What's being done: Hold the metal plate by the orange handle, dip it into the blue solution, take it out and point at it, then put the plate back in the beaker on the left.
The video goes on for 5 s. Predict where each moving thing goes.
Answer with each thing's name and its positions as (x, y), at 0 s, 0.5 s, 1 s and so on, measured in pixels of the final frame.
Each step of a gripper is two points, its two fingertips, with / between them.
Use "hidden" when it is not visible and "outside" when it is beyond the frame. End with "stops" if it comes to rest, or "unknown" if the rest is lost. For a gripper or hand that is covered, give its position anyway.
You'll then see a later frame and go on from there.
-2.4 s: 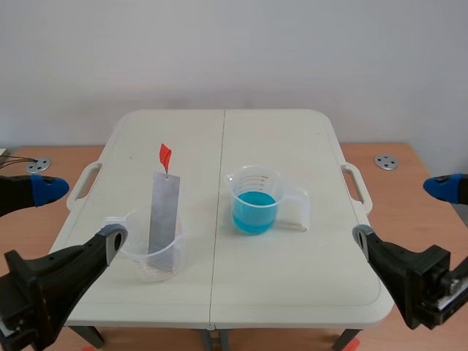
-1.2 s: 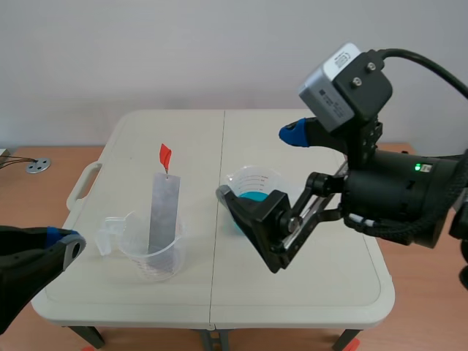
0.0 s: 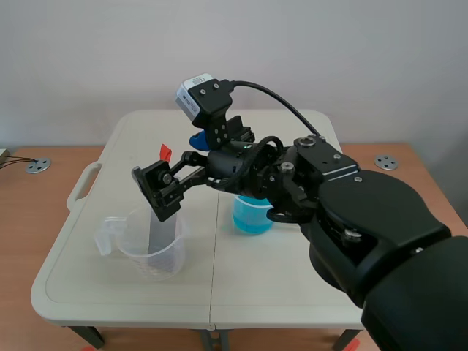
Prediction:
metal plate with orange handle: (164, 215) (164, 215) (164, 215) (153, 216) (147, 209) (138, 207) (124, 185) (141, 144) (187, 123) (239, 109) (272, 100)
robot's left gripper: outside outside outside outside outside outside outside outside outside outside (65, 187)/(65, 187)
robot's right gripper: (140, 170)/(192, 143) (140, 164)/(174, 147) (153, 160)/(164, 154) (137, 165)/(138, 164) (132, 162)/(133, 161) (121, 160)/(123, 159) (101, 119)/(103, 118) (108, 65)/(110, 64) (181, 40)/(183, 38) (244, 29)/(246, 28) (286, 19)/(288, 18)

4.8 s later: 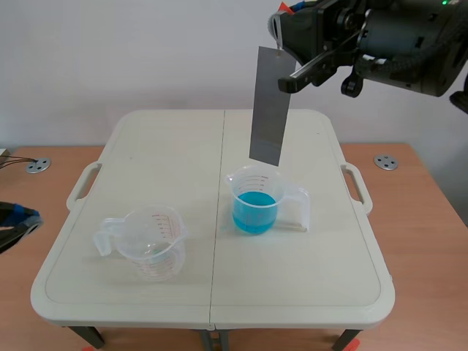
metal plate with orange handle: (271, 100) (275, 99) (276, 98) (278, 98) (278, 98) (276, 99) (274, 99) (271, 105) (268, 119) (265, 133) (265, 147)
robot's left gripper: (34, 220)/(34, 220) (111, 161)/(111, 161) (170, 160)/(170, 160) (219, 143)/(219, 143) (240, 140)/(240, 140) (240, 140)/(240, 140) (230, 146)/(230, 146) (150, 192)/(150, 192) (62, 263)/(62, 263) outside outside
robot's right gripper: (277, 22)/(278, 21) (286, 19)/(287, 19) (286, 19)/(287, 19) (286, 19)/(287, 19) (286, 19)/(287, 19) (286, 19)/(287, 19) (286, 19)/(287, 19) (281, 21)/(283, 20) (270, 51)/(272, 51) (269, 72)/(270, 71) (271, 90)/(272, 89)

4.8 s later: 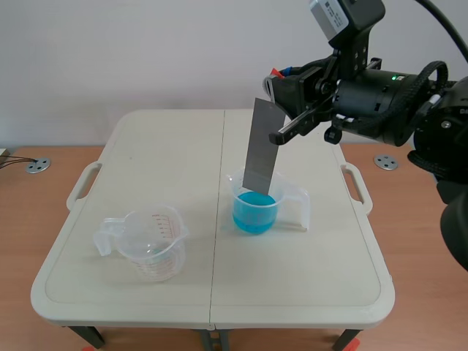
metal plate with orange handle: (263, 141) (266, 157) (266, 168) (260, 173) (259, 175) (260, 175) (260, 175) (260, 175) (260, 175) (260, 175) (259, 164)
robot's right gripper: (270, 82)/(271, 82) (272, 108)/(273, 108) (267, 117)/(269, 117) (258, 129)/(259, 128) (259, 137)/(260, 136) (260, 139)/(261, 138) (260, 139)/(261, 139) (260, 139)/(261, 139) (260, 139)/(261, 139) (260, 139)/(261, 139) (259, 135)/(260, 134)

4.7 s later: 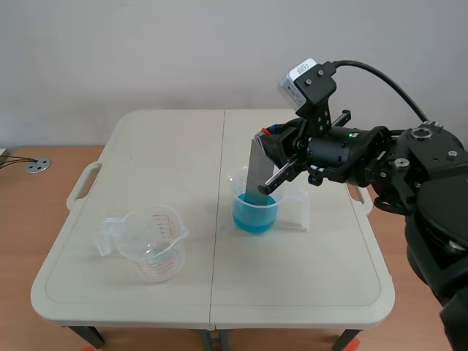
metal plate with orange handle: (260, 175) (259, 157) (259, 138) (258, 120) (255, 102) (252, 92) (250, 89) stops
robot's left gripper: outside outside outside outside (48, 186)/(48, 186) (133, 152)/(133, 152) (189, 147)/(189, 147) (196, 143)/(196, 143) (196, 143)/(196, 143) (194, 146)/(194, 146) (101, 187)/(101, 187)
robot's right gripper: (260, 138)/(261, 137) (259, 121)/(260, 120) (258, 90)/(259, 89) (257, 58)/(258, 57) (255, 24)/(257, 23) (252, 11)/(253, 10) stops

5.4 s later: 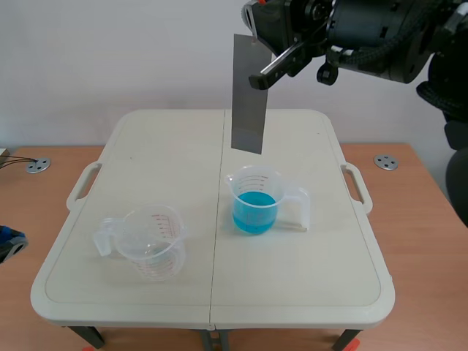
metal plate with orange handle: (250, 88) (206, 105) (144, 132) (108, 148) (107, 143) (125, 163) (141, 186) (150, 209) (152, 223) (154, 220) (159, 215)
robot's left gripper: (23, 238)/(23, 238) outside outside outside outside outside outside outside outside outside outside
robot's right gripper: (250, 11)/(251, 10) (197, 28)/(198, 27) (121, 55)/(122, 54) (76, 67)/(78, 66) (77, 62)/(79, 60) (97, 94)/(98, 92) (117, 128)/(118, 127) (136, 166)/(137, 164) (138, 184)/(140, 183) (134, 196)/(149, 178) (108, 206)/(157, 152)

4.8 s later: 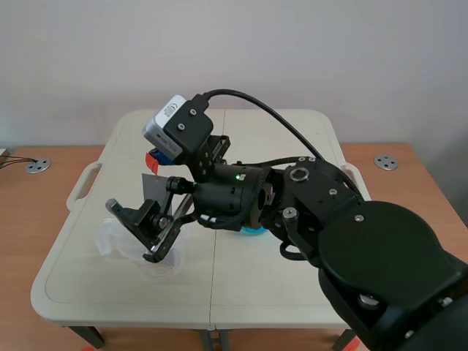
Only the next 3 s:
robot's left gripper: outside outside outside/(17, 334) outside/(51, 206) (49, 119)/(94, 166) (85, 141)/(124, 189) (85, 143)/(124, 191)
robot's right gripper: (115, 200)/(153, 158) (104, 180)/(157, 127) (196, 169)/(246, 121) (278, 205)/(326, 154) (290, 226)/(339, 175) stops

